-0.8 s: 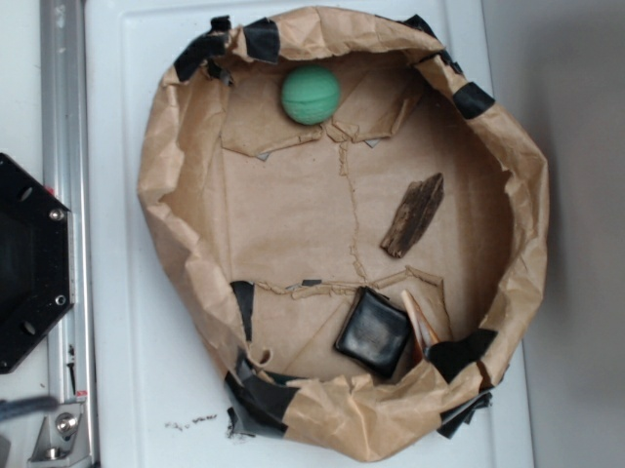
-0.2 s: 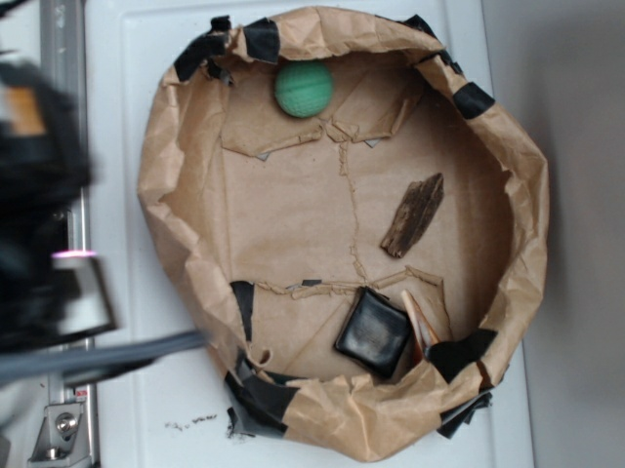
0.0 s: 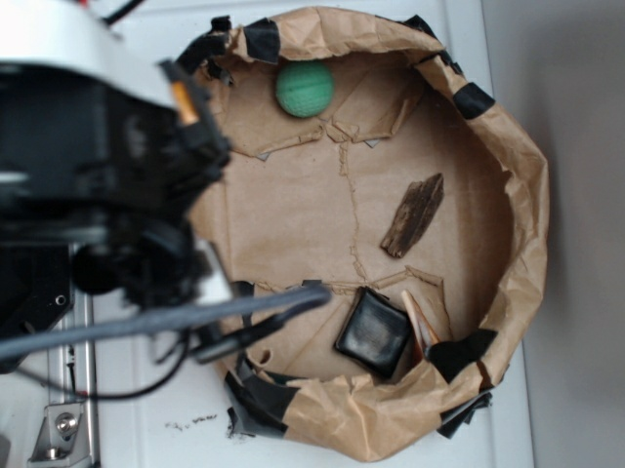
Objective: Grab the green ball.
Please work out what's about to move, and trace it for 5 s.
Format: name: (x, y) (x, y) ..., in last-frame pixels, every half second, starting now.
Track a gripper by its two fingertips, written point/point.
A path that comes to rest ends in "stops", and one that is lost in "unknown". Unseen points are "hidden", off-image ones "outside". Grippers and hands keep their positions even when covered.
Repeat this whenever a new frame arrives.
robot's right gripper: (143, 155)/(180, 285) (245, 142)/(323, 217) (246, 141)/(324, 214) (281, 117)/(339, 199) (309, 101)/(323, 191) (308, 100)/(321, 191) (350, 134)/(334, 222) (354, 115)/(320, 197) (349, 63)/(312, 144) (360, 48)/(324, 128) (356, 45)/(320, 121)

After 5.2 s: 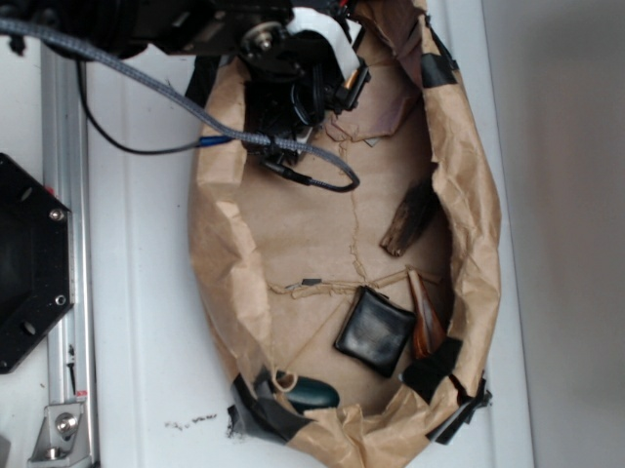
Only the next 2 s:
robot's right gripper: (348, 48)/(316, 116) (341, 59)/(321, 104) (343, 66)/(327, 103) (376, 110)/(365, 153) (423, 161)/(426, 214)

